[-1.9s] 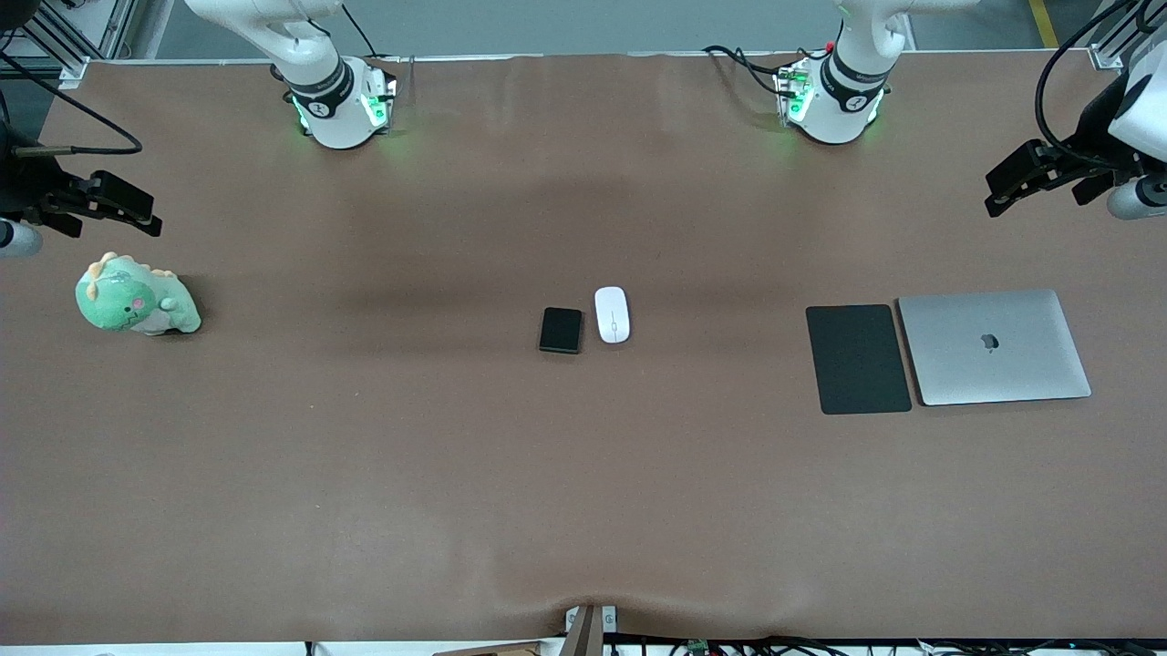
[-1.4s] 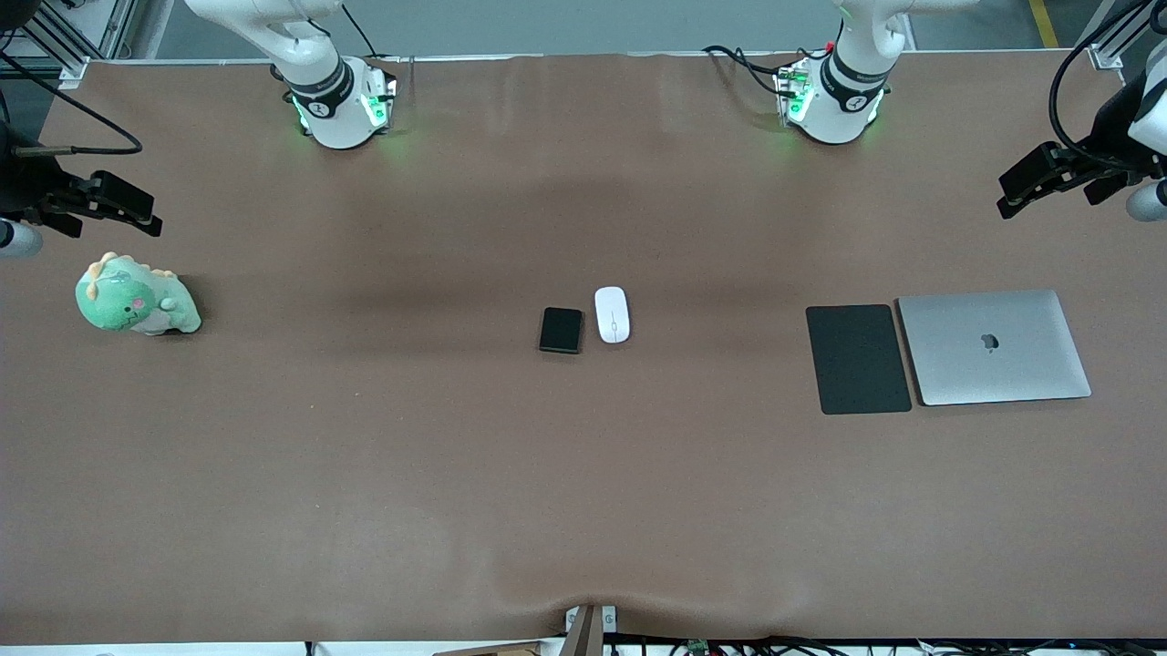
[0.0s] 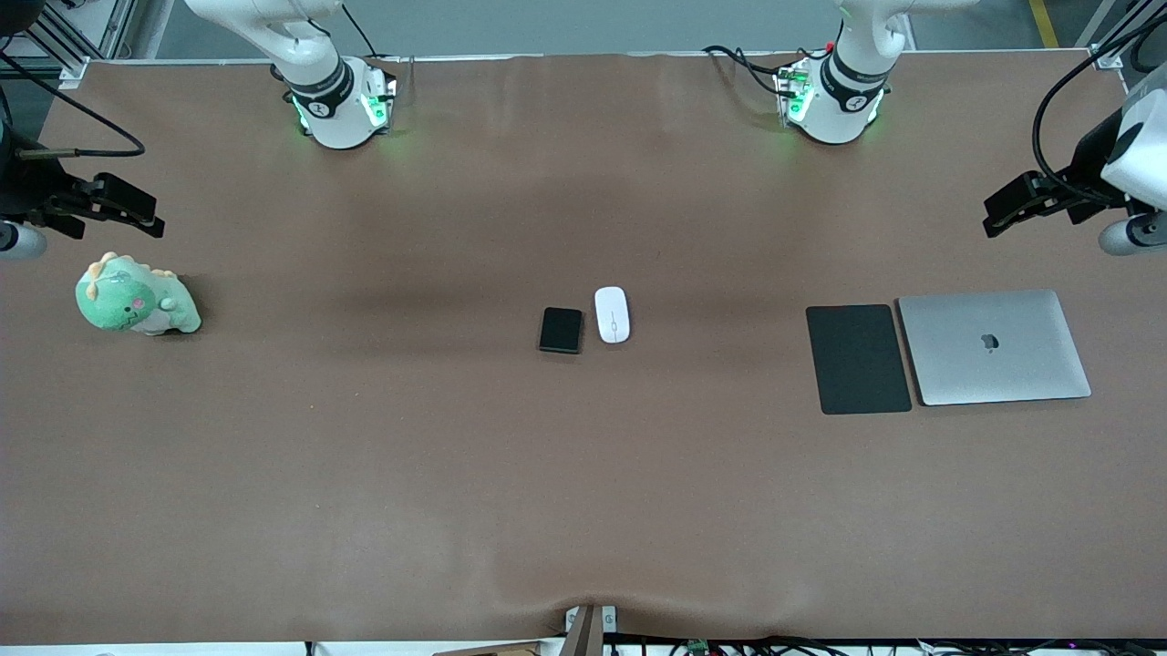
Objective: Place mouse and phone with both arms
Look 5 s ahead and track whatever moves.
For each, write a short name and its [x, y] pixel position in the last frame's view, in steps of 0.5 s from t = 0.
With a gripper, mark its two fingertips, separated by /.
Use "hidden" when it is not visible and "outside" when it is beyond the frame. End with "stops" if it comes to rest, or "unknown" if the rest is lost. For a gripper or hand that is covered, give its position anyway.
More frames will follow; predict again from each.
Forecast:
robot's left gripper: [991, 230]/[1068, 217] [939, 256]/[1010, 242] [836, 302]/[899, 286] [741, 324]/[797, 302] [652, 322]/[703, 303] [609, 318]/[657, 305] [602, 319]/[648, 309] [595, 326]/[640, 317] [593, 326]/[636, 319] [595, 323]/[634, 316] [600, 320]/[628, 315]
robot's right gripper: [87, 232]/[161, 231] [88, 233]/[161, 231] [90, 236]/[163, 235] [92, 237]/[165, 236] [95, 239]/[168, 237] [87, 240]/[158, 239] [190, 272]/[254, 262] [296, 292]/[359, 276] [361, 298]/[423, 286] [344, 313]/[405, 305] [327, 324]/[386, 321]

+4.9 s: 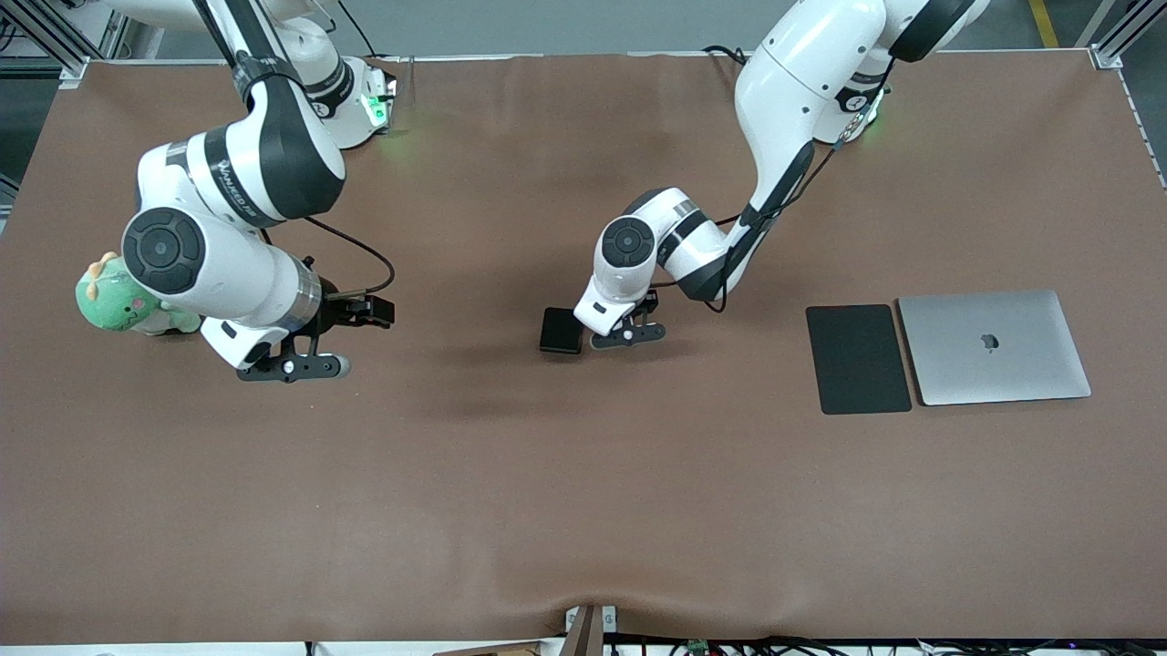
small black phone: [562, 330] [562, 330] [562, 330] [562, 330] [562, 330] [562, 330] [562, 330] [562, 330] [562, 330] [552, 335] [536, 343]
robot's left gripper: [600, 320]/[629, 316] [613, 319]/[642, 315] [725, 342]/[757, 340] [804, 347]/[836, 343] [843, 351]/[874, 349] [842, 358]/[872, 356] [842, 368]/[890, 365] [899, 347]/[959, 338] [983, 313]/[1059, 304] [999, 278]/[1082, 270] [1018, 231]/[1107, 221]
robot's right gripper: [327, 325]/[385, 321] [334, 320]/[393, 320] [345, 316]/[404, 319] [420, 304]/[477, 309] [497, 309]/[549, 317] [527, 312]/[575, 320] [531, 326]/[578, 334] [538, 329]/[583, 336] [537, 331]/[582, 338] [538, 334]/[580, 340] [538, 341]/[575, 347]

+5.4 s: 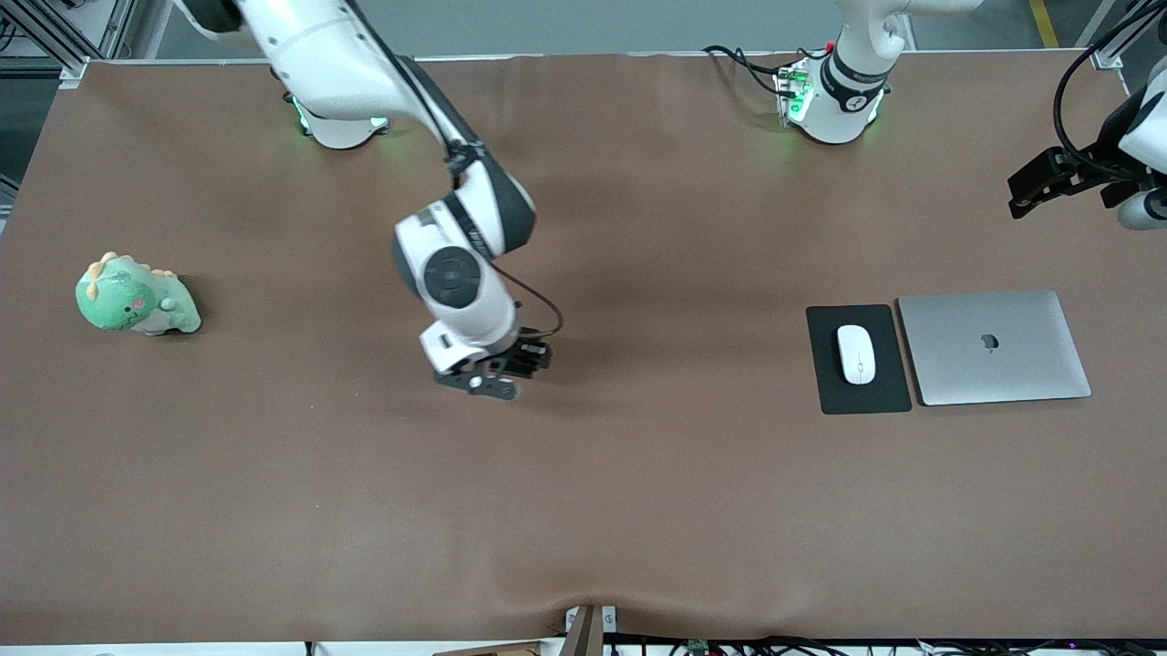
small black phone: [523, 350] [375, 372] [266, 381] [228, 372] [223, 360] [226, 351] stops
robot's left gripper: [1016, 212]/[1101, 201] [997, 220]/[1081, 211] [1003, 229]/[1087, 221] [997, 235]/[1081, 227] [995, 240]/[1078, 232] [992, 239]/[1076, 233] [992, 240]/[1075, 233] [994, 240]/[1077, 232] [988, 227]/[1068, 221] [988, 220]/[1069, 214] [1004, 218]/[1086, 210]
robot's right gripper: [495, 355]/[535, 363] [344, 382]/[387, 391] [231, 386]/[271, 392] [214, 378]/[252, 383] [201, 366]/[236, 370] [207, 353]/[242, 358] [203, 351]/[244, 356] [178, 374]/[225, 376] [133, 348]/[192, 343] [112, 267]/[179, 262] [78, 226]/[148, 224]

